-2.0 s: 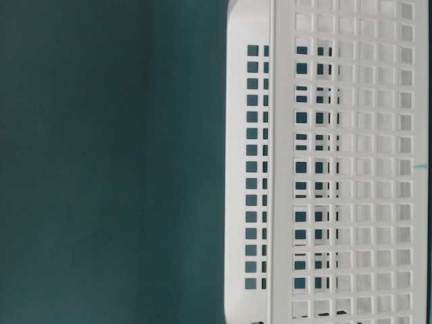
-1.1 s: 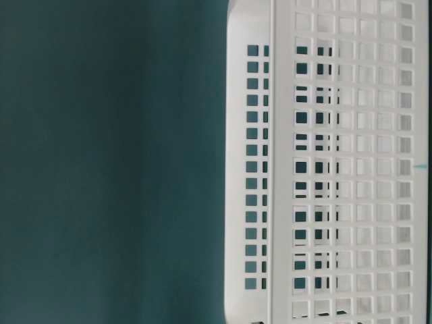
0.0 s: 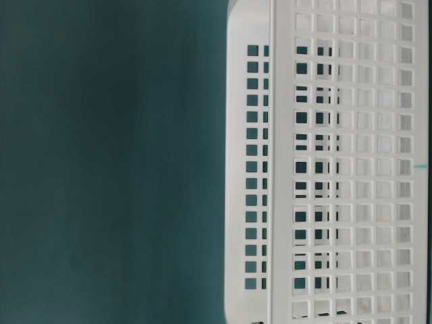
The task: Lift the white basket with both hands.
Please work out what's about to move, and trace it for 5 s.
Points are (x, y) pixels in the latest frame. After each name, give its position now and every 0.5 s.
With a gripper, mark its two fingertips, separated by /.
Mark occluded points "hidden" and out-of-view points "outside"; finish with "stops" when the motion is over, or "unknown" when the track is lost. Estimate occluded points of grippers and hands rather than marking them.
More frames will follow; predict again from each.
white plastic lattice basket: (332, 164) (332, 164) (332, 164) (332, 164) (332, 164) (332, 164) (332, 164) (332, 165) (317, 163) (229, 159) (87, 157)
left gripper: outside outside (249, 311)/(248, 308) (274, 300)/(272, 297) (311, 286)/(309, 283) (326, 286)/(324, 283) (328, 294)/(324, 290) (331, 315)/(321, 307) (315, 323)/(305, 314) (229, 323)/(222, 315) (113, 323)/(111, 317)
right gripper: outside (54, 2)/(51, 4) (184, 10)/(182, 13) (267, 21)/(265, 24) (305, 41)/(303, 44) (324, 48)/(322, 52) (331, 34)/(325, 40) (338, 11)/(319, 22) (326, 1)/(302, 12) (238, 1)/(220, 7) (138, 1)/(121, 4)

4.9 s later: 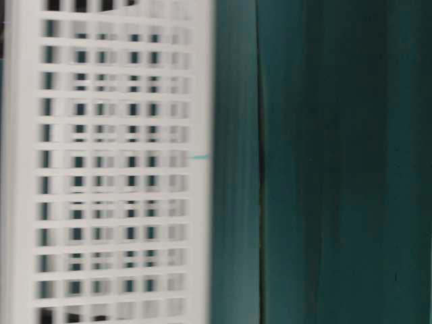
white plastic lattice basket: (108, 157) (7, 154) (0, 154) hidden hidden hidden (17, 147) (102, 150) (194, 156) (264, 162) (318, 161)
left gripper: (113, 323)/(111, 317) outside outside outside outside outside outside (115, 323)/(114, 314) (200, 323)/(197, 317) (260, 323)/(254, 319) (311, 323)/(302, 317)
right gripper: (138, 1)/(121, 4) outside outside outside outside outside outside outside (202, 0)/(185, 3) (273, 0)/(252, 8) (316, 0)/(295, 4)

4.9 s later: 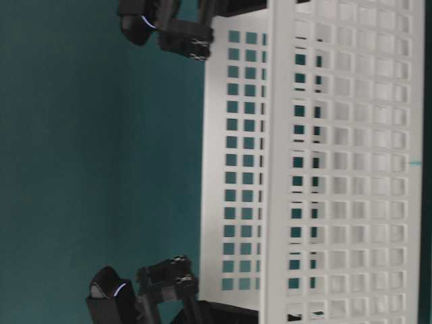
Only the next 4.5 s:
white plastic lattice basket: (317, 161) (323, 162) (326, 162) (329, 163) stops
left gripper: (309, 323)/(301, 318) (317, 323)/(308, 314) (316, 314)/(307, 300) (314, 306)/(307, 286) (324, 293)/(321, 285) (288, 291)/(286, 288) outside outside outside outside
right gripper: (312, 0)/(290, 3) (336, 0)/(319, 8) (339, 1)/(320, 11) (342, 3)/(321, 14) (330, 31)/(324, 36) (277, 34)/(275, 37) (148, 19)/(147, 22) (48, 6)/(45, 8) (20, 1)/(17, 3) outside

